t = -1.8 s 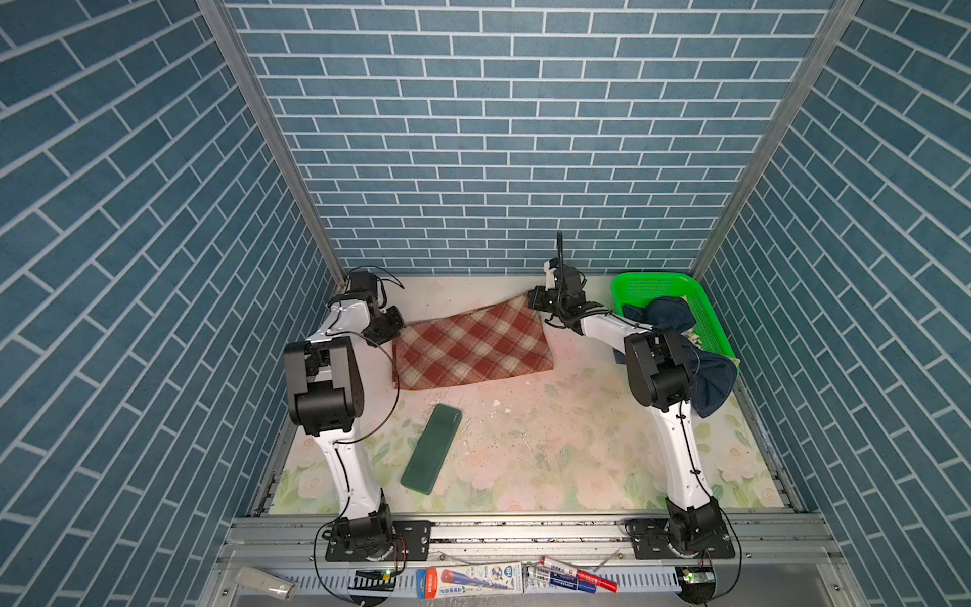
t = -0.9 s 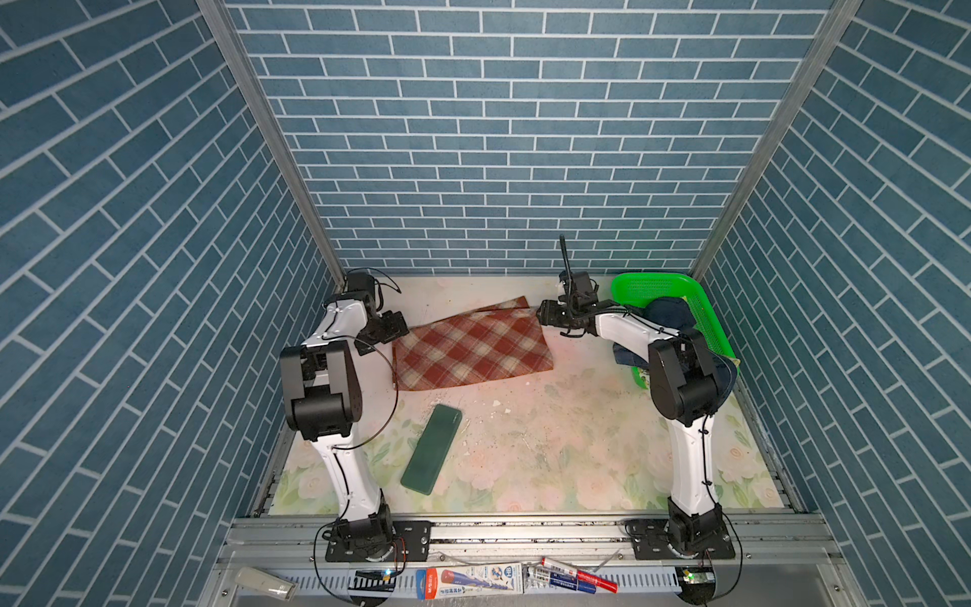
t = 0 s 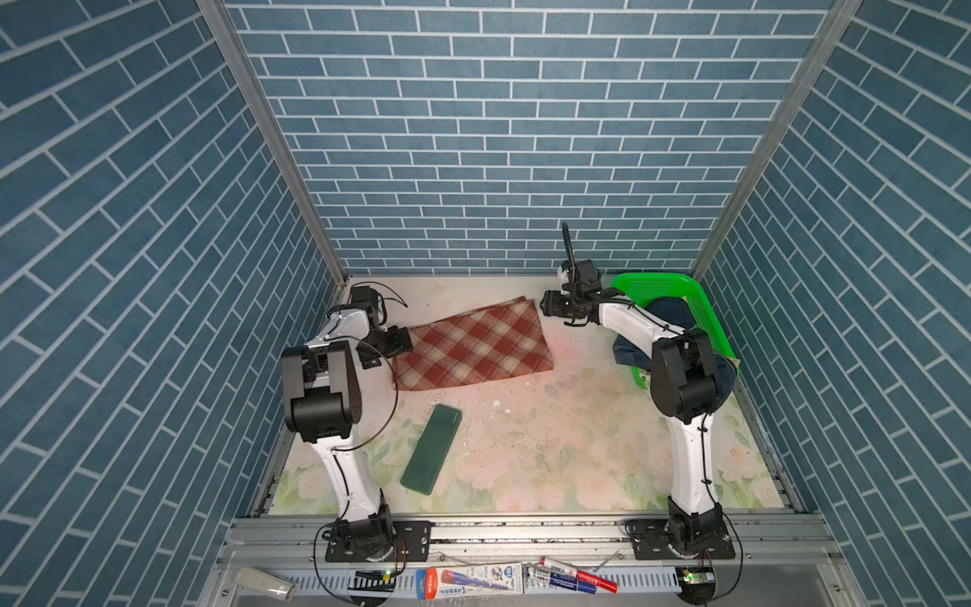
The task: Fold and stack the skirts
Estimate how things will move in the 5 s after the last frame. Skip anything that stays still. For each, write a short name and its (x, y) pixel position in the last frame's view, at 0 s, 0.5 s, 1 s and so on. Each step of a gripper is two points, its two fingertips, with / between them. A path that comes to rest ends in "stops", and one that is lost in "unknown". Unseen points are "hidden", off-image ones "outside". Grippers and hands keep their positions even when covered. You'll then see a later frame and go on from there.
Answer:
red plaid skirt: (478, 346) (478, 346) (478, 346) (476, 343) (472, 339) (488, 342) (495, 344) stops
left gripper: (411, 349)/(408, 331) (415, 353)/(412, 335) (417, 352)/(413, 336) (417, 342)/(417, 335) (427, 322)/(433, 317) (479, 322)/(487, 319) (499, 327)/(506, 324) (510, 328)/(518, 324) (508, 324)/(516, 320) (515, 325)/(523, 321) (524, 322)/(536, 314)
right gripper: (543, 296)/(545, 313) (536, 314)/(537, 330) (532, 322)/(534, 337) (533, 324)/(534, 339) (535, 332)/(533, 347) (532, 337)/(530, 350) (532, 338)/(531, 349) (533, 338)/(533, 349) (534, 338)/(534, 349) (535, 339)/(535, 350) (545, 341)/(545, 352)

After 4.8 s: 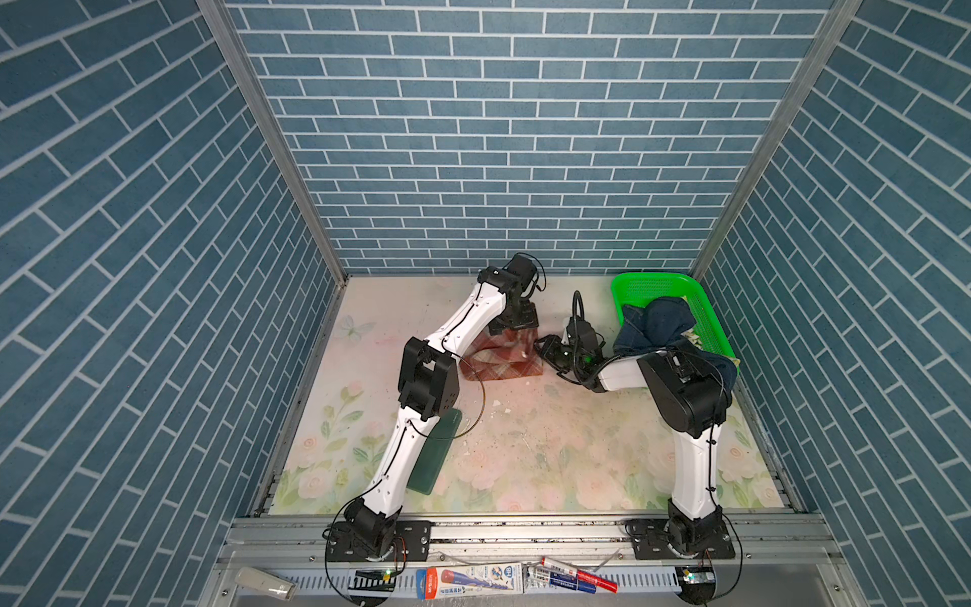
left gripper: (526, 331)/(537, 325) (520, 308)/(534, 299) (505, 325)/(516, 311) (490, 342)/(498, 322) (481, 354)/(487, 331) (481, 358)/(487, 335) (486, 350)/(491, 328) (507, 325)/(510, 304) (514, 329)/(519, 312) (519, 326)/(521, 309) (520, 316)/(519, 296)
right gripper: (537, 340)/(536, 351) (557, 341)/(558, 354) (546, 333)/(548, 344) (536, 324)/(537, 334) (527, 312)/(528, 321) (520, 298)/(522, 306) (532, 302)/(532, 313) (547, 318)/(548, 332) (532, 337)/(534, 351) (528, 350)/(529, 365) (530, 358)/(530, 374)

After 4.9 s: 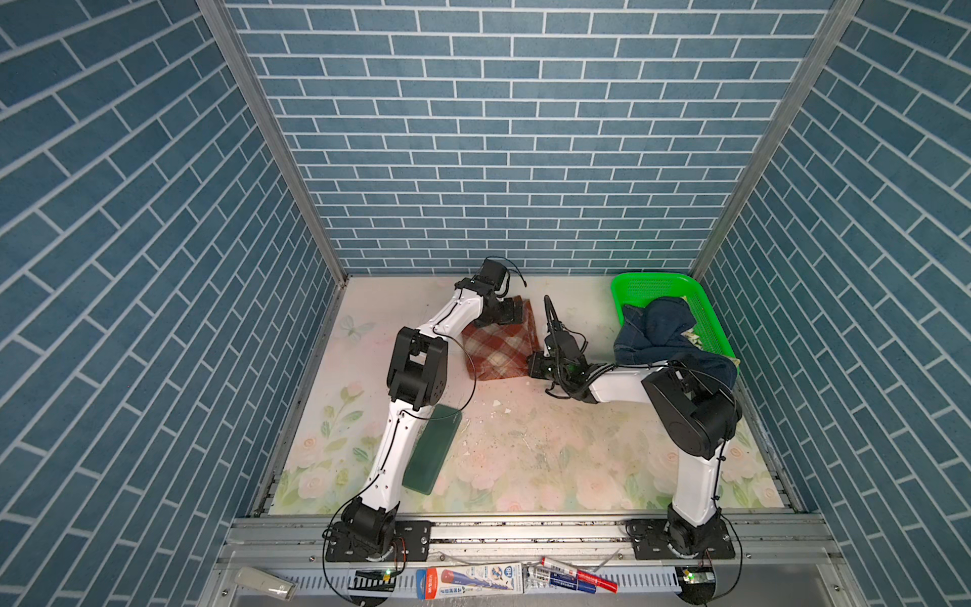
red plaid skirt: (501, 340) (499, 340) (499, 340) (501, 339) (496, 335) (452, 320) (401, 315) (384, 311) stops
left gripper: (520, 320)/(520, 300) (499, 311)/(496, 291) (473, 314)/(468, 296) (480, 314)/(476, 301) (469, 317)/(471, 310) (412, 314)/(412, 307) (365, 307)/(362, 300) (350, 302)/(347, 296) (353, 299)/(349, 293) (360, 307)/(350, 296) (372, 319)/(360, 306)
right gripper: (529, 358)/(529, 373) (533, 359)/(533, 376) (534, 360)/(534, 378) (534, 360)/(534, 378) (534, 357)/(534, 375) (533, 345)/(536, 363) (534, 346)/(537, 364) (536, 346)/(539, 364) (538, 345)/(540, 363) (540, 348)/(543, 366) (563, 337)/(566, 356)

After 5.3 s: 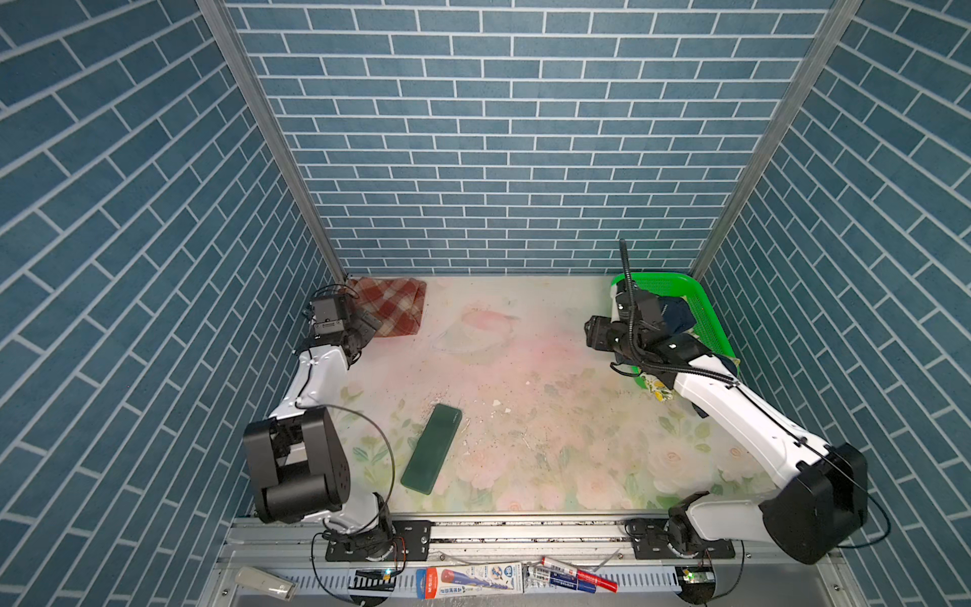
blue denim skirt: (675, 352) (675, 352) (675, 352) (684, 341) (669, 317) (603, 298) (528, 318) (510, 354) (522, 381) (528, 382) (529, 382)
left gripper: (381, 325)/(369, 311) (458, 323)/(457, 302) (463, 331)/(458, 311) (461, 330)/(456, 309) (452, 327)/(448, 307) (443, 325)/(438, 306) (432, 324)/(427, 306) (452, 333)/(448, 315) (494, 347)/(495, 328) (538, 354)/(548, 337) (557, 356)/(567, 344)
right gripper: (586, 323)/(589, 343) (604, 338)/(607, 361) (605, 358)/(617, 361) (635, 291)/(641, 298) (631, 238)/(636, 247) (574, 222)/(580, 232) (554, 249)/(558, 259) (570, 323)/(573, 335) (585, 404)/(586, 416) (596, 421)/(595, 432) (598, 425)/(596, 436)

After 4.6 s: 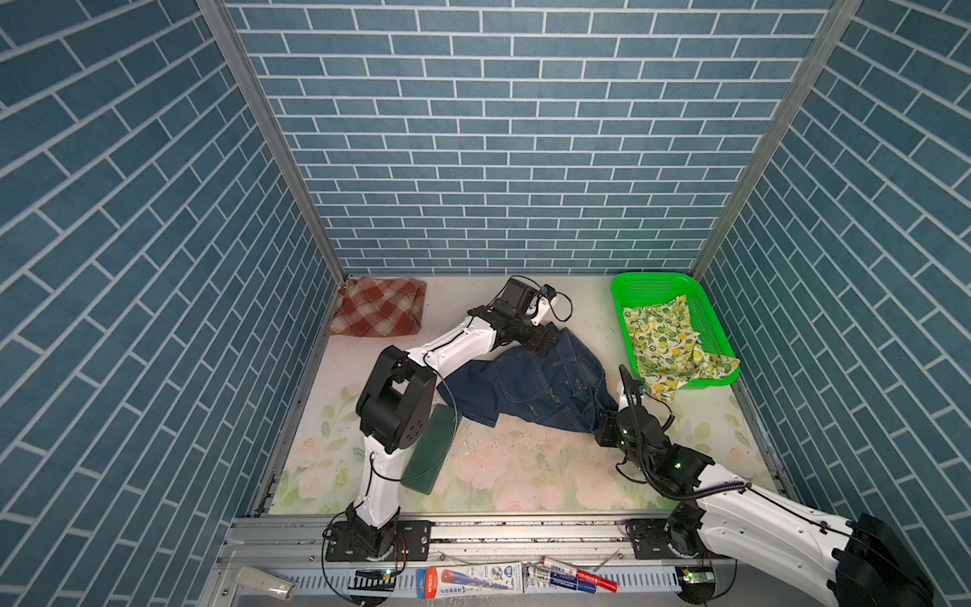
blue denim skirt: (529, 382) (529, 382) (532, 378) (537, 335) (544, 336) (546, 342) (542, 355) stops
left gripper: (546, 355)/(558, 338) (560, 357)/(569, 346) (557, 341)/(564, 334) (532, 294)/(539, 285) (497, 289)/(501, 280) (474, 291)/(476, 279) (470, 305)/(471, 286) (473, 347)/(473, 325) (478, 382)/(479, 362) stops
right gripper: (598, 425)/(596, 436) (598, 425)/(596, 436) (601, 425)/(599, 436) (617, 367)/(614, 378) (641, 293)/(639, 305) (640, 253)/(638, 267) (600, 264)/(600, 283) (577, 313)/(577, 334) (567, 359)/(567, 380) (556, 360)/(558, 380) (544, 348)/(546, 366)

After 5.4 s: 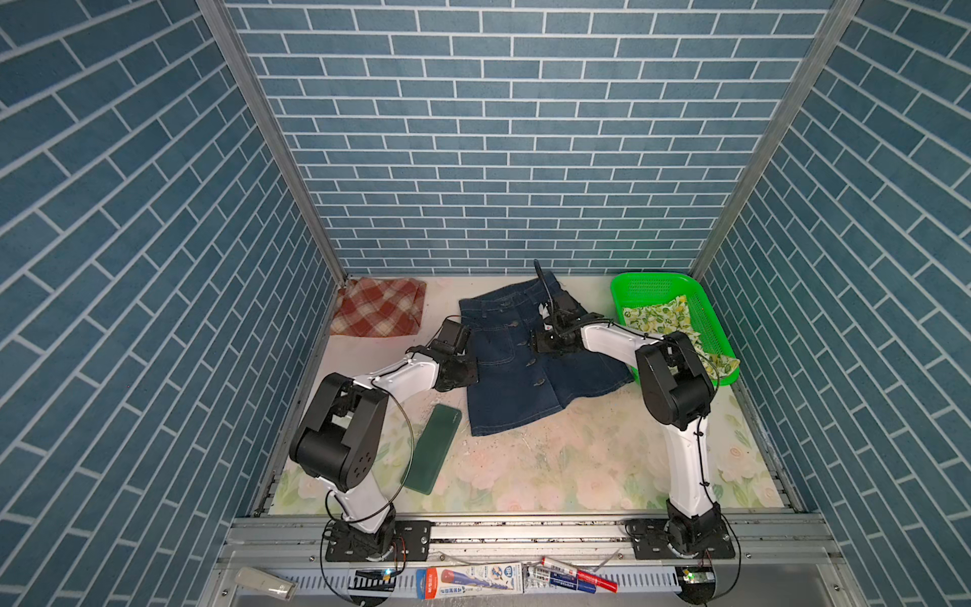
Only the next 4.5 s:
blue denim skirt: (536, 355) (533, 358) (530, 361) (528, 363) (528, 363) (528, 363) (524, 364) (516, 366) (507, 369) (487, 376)
left gripper: (476, 381)/(476, 364) (476, 375)/(475, 357) (475, 370)/(474, 349) (474, 365)/(472, 343) (468, 364)/(468, 346) (463, 362)/(464, 349) (457, 360)/(459, 350) (452, 359)/(454, 349) (446, 357)/(449, 348) (432, 361)/(434, 351)
right gripper: (532, 334)/(536, 351) (546, 331)/(550, 348) (560, 327)/(564, 345) (571, 323)/(575, 341) (571, 316)/(576, 334) (572, 309)/(576, 326) (559, 307)/(564, 322) (527, 310)/(532, 324) (495, 314)/(501, 326) (479, 326)/(485, 344)

